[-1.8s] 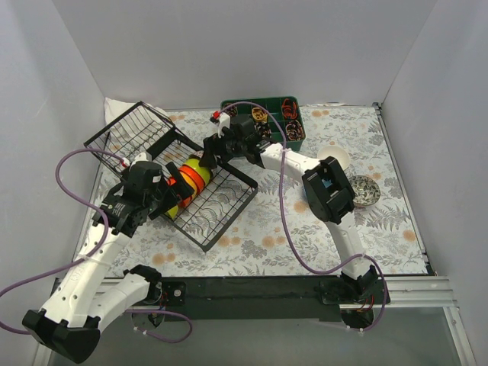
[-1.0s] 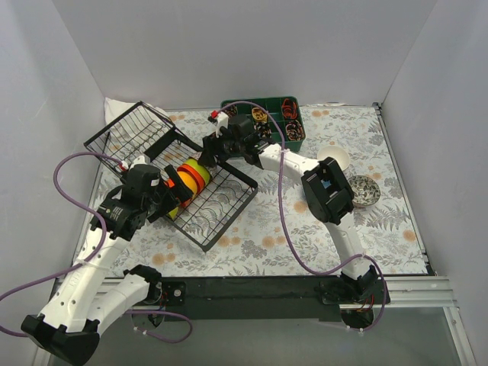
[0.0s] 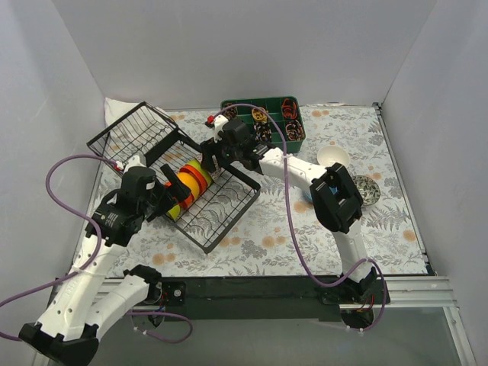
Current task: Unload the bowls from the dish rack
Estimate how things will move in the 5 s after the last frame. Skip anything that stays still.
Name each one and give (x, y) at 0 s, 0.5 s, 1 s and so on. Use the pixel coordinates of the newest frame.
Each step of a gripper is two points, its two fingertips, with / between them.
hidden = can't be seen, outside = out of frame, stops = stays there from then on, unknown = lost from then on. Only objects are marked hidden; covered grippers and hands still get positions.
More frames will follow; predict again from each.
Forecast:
brown patterned bowl: (210, 165) (210, 162) (218, 168) (227, 171) (230, 175) (226, 181) (225, 187) (224, 183) (227, 185) (233, 189) (236, 192)
robot's left gripper: (165, 204)/(189, 189) (163, 203)/(188, 188) (163, 205)/(187, 191) (172, 200)/(196, 188) (188, 196)/(209, 188) (205, 190)/(219, 184) (217, 189)/(219, 188) (215, 188)/(216, 188) (214, 186)/(216, 186) (216, 191)/(218, 191) (219, 194)/(221, 194)
robot's right gripper: (203, 164)/(217, 155) (201, 162)/(216, 152) (208, 165)/(223, 155) (219, 165)/(236, 158) (223, 168)/(240, 165) (225, 171)/(239, 170) (228, 175)/(239, 176) (238, 176)/(250, 177) (243, 175)/(263, 172) (250, 183)/(261, 180) (252, 186)/(252, 186)

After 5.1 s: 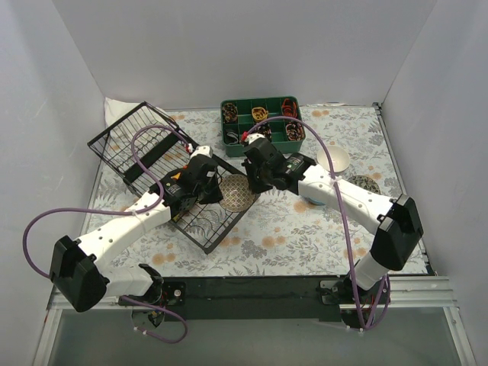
brown patterned bowl: (236, 193) (291, 182) (357, 175) (359, 181) (361, 187) (361, 188) (361, 188) hidden hidden (363, 188) (363, 188)
robot's left gripper: (219, 194)/(221, 194) (205, 183)/(232, 179) (199, 191)/(226, 187) (196, 196)/(223, 191) (196, 196)/(223, 192) (196, 197)/(223, 192) (204, 194)/(231, 190) (187, 186)/(213, 176) (178, 194)/(203, 181) (171, 204)/(196, 188) (169, 206)/(194, 190)
robot's right gripper: (252, 186)/(252, 186) (310, 181)/(310, 181) (374, 184)/(374, 184) (377, 193)/(377, 193) (373, 194)/(377, 198) (377, 190)/(387, 200) (358, 170)/(376, 179) (278, 167)/(297, 164) (225, 169)/(238, 156) (206, 177)/(217, 164) (201, 178)/(210, 164)

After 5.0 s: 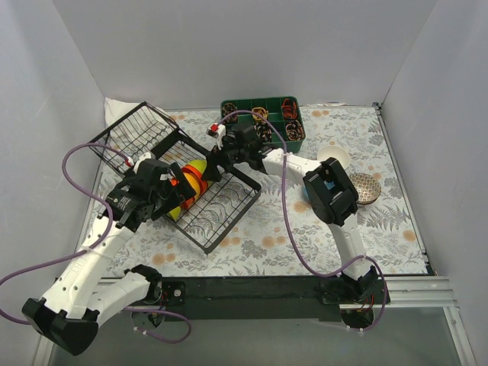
robot's right gripper: (201, 178)/(210, 164) (202, 177)/(208, 166) (201, 175)/(209, 163) (205, 164)/(208, 160) (202, 175)/(212, 161) (201, 179)/(210, 165) stops

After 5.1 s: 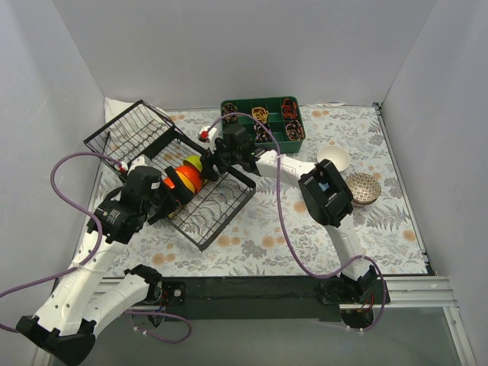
lime green bowl: (196, 168) (201, 159) (210, 159) (225, 165) (237, 177) (240, 183) (244, 187) (253, 188) (264, 188) (274, 188) (283, 179)
robot's left gripper: (167, 209)/(192, 193) (164, 207)/(189, 190) (168, 202)/(192, 187) (183, 192)/(206, 180) (209, 186)/(229, 178) (225, 189)/(232, 186) (232, 191)/(234, 191) (239, 191)/(241, 191) (248, 190)/(251, 190) (246, 190)/(256, 190) (223, 180)/(252, 178)
robot's right gripper: (200, 176)/(207, 162) (201, 167)/(210, 152) (212, 168)/(224, 154) (227, 175)/(240, 165) (242, 181)/(252, 176) (244, 187)/(252, 183) (252, 193)/(262, 189) (270, 188)/(288, 183) (276, 180)/(287, 178) (286, 185)/(286, 185) (303, 175)/(303, 175)

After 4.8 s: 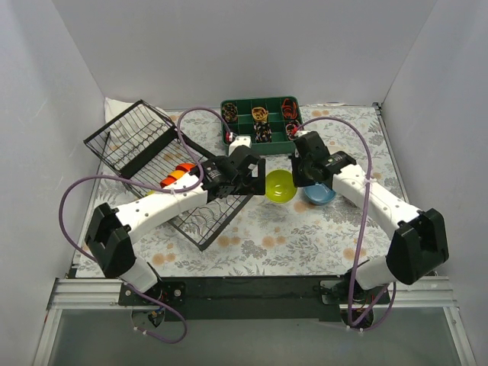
lime green bowl: (280, 186) (287, 170) stops
red-orange bowl: (189, 177) (189, 177) (189, 177) (189, 177) (189, 177) (189, 177) (189, 177) (189, 177) (189, 176) (190, 175) (199, 167)
robot's left gripper: (233, 186)/(261, 187) (204, 178)/(233, 174) (193, 180)/(222, 174) (190, 177)/(217, 166) (187, 174)/(210, 158) (172, 179)/(198, 161) (164, 195)/(190, 177) (160, 200)/(186, 182) stops
robot's right gripper: (296, 182)/(296, 182) (302, 169)/(302, 169) (297, 168)/(305, 169) (291, 166)/(311, 165) (265, 192)/(281, 184) (224, 184)/(236, 172) (197, 179)/(209, 167) (190, 175)/(203, 166) (190, 178)/(199, 170) (191, 177)/(200, 168) (195, 167)/(207, 156)

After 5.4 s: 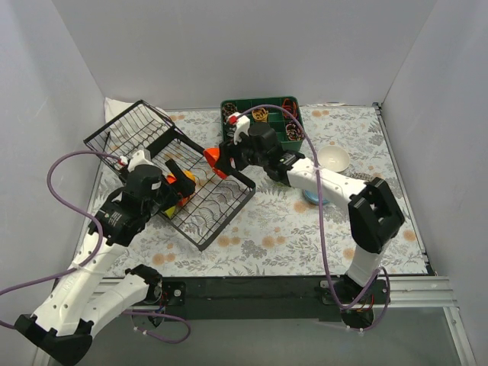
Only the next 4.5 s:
red-orange bowl: (217, 162) (234, 168) (237, 181) (240, 183) (243, 184) (249, 185) (257, 190) (277, 198) (288, 203) (288, 204)
robot's left gripper: (169, 197)/(194, 182) (197, 185)/(219, 178) (217, 184)/(234, 178) (229, 184)/(230, 184) (223, 188)/(224, 187) (234, 190)/(236, 189) (240, 192)/(242, 191) (224, 193)/(252, 189) (210, 185)/(238, 178) (194, 180)/(222, 171)
robot's right gripper: (216, 164)/(229, 154) (236, 166)/(249, 160) (242, 175)/(251, 174) (246, 177)/(254, 177) (258, 179)/(272, 179) (261, 181)/(275, 178) (273, 186)/(273, 186) (295, 198)/(295, 198) (304, 203)/(304, 203) (293, 197)/(310, 196)

